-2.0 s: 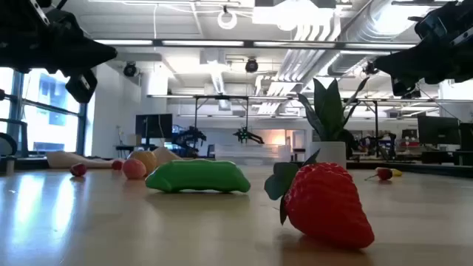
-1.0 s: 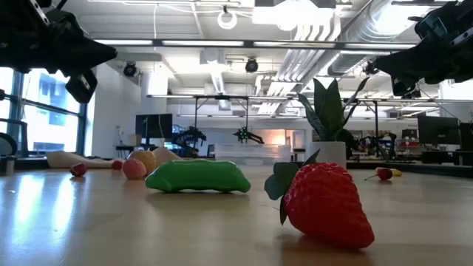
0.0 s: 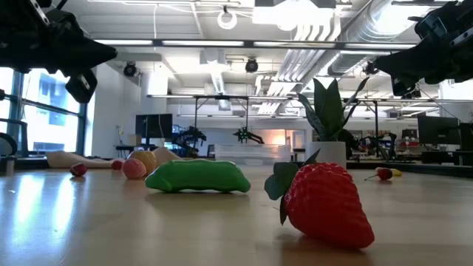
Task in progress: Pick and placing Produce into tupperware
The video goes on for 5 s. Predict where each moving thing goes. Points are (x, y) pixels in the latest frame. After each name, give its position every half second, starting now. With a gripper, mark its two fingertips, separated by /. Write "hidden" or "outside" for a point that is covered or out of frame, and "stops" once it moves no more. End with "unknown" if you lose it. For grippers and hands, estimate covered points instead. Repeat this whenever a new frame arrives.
robot's left gripper: (117, 55)/(117, 55) (117, 55)/(117, 55) (122, 52)/(122, 51) outside outside outside (241, 67)/(241, 67) (247, 144)/(247, 144) (262, 152)/(262, 152) (264, 156)/(264, 156) (265, 155)/(265, 155)
robot's right gripper: (374, 65)/(374, 65) (374, 65)/(374, 65) (374, 65)/(374, 65) (373, 34)/(373, 34) (379, 10)/(379, 10) (377, 12)/(377, 12) (376, 16)/(376, 16) (371, 30)/(371, 30) (369, 35)/(369, 35) stops

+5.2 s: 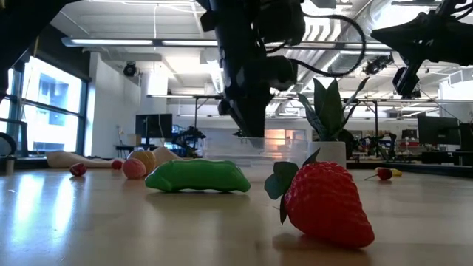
robot's left gripper: (260, 144)/(260, 144) (264, 22)/(264, 22) outside (140, 95)/(140, 95) (131, 118)/(131, 118) (130, 118)/(130, 118) (121, 119)/(134, 119) (111, 144)/(131, 144) (113, 150)/(133, 149) stops
robot's right gripper: (370, 34)/(370, 34) (370, 37)/(370, 37) (370, 37)/(370, 37) (370, 37)/(370, 37) (368, 41)/(368, 41) (368, 45)/(367, 45) (368, 47)/(367, 51) stops

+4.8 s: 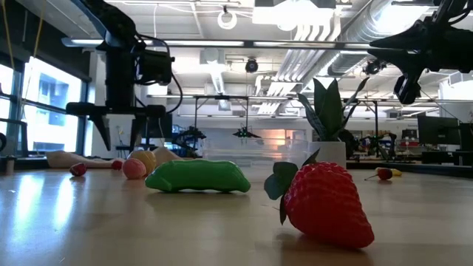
small red fruit: (117, 165) (117, 165) (117, 165) (117, 165) (117, 165) (117, 165) (126, 159) (160, 142) (200, 121) (239, 100) (237, 137)
robot's left gripper: (112, 149)/(131, 149) (109, 161)/(129, 161) (106, 164)/(126, 164) (107, 168)/(127, 168) (108, 171)/(125, 171) (115, 171)/(123, 170) (123, 165)/(131, 164) (167, 126)/(173, 122) (210, 86)/(215, 82) (241, 107)/(247, 103) (238, 143)/(245, 141)

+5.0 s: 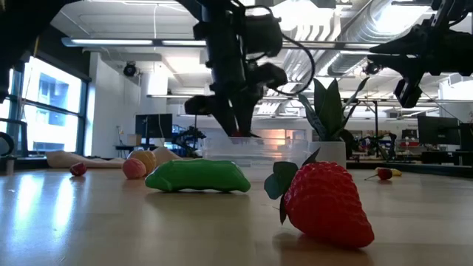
small red fruit: (237, 137) (242, 162) (242, 165) stops
robot's left gripper: (238, 143)/(245, 141) (240, 159)/(247, 157) (237, 161)/(247, 159) (236, 152)/(246, 150) (213, 90)/(223, 89) (160, 95)/(169, 96) (145, 129)/(157, 129) (141, 129)/(153, 131) (136, 137)/(153, 140) (129, 137)/(147, 140) (129, 144)/(155, 148)
robot's right gripper: (368, 53)/(367, 57) (368, 56)/(367, 60) (368, 59)/(367, 63) (368, 59)/(367, 63) (368, 59)/(367, 63) (368, 64)/(367, 68) stops

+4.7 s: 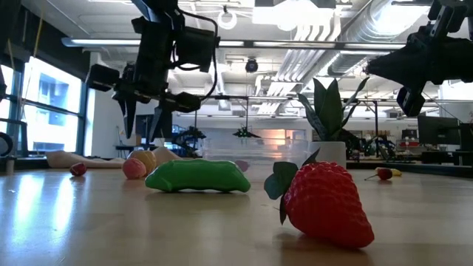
round orange fruit: (142, 163) (142, 163) (142, 163) (142, 163) (142, 163) (142, 163) (176, 147) (211, 131) (237, 124) (228, 156) (224, 162)
robot's left gripper: (132, 139)/(151, 142) (129, 145)/(159, 149) (125, 165)/(158, 168) (129, 166)/(153, 168) (129, 166)/(154, 168) (131, 166)/(153, 167) (162, 141)/(182, 140) (223, 98)/(240, 93) (227, 133)/(247, 129) (221, 148)/(242, 146) (218, 150)/(242, 148)

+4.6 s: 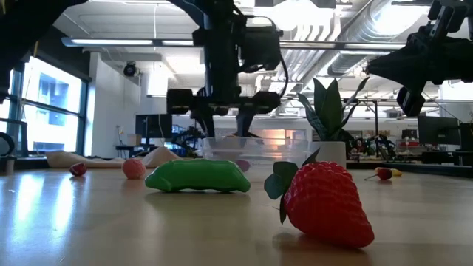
robot's left gripper: (217, 152)/(240, 150) (219, 150)/(242, 148) (197, 114)/(222, 114) (134, 73)/(158, 77) (90, 107)/(117, 111) (68, 154)/(97, 156) (67, 170)/(97, 171) (69, 171)/(99, 171) (69, 171)/(98, 171) (66, 171)/(96, 171) (72, 171)/(91, 171)

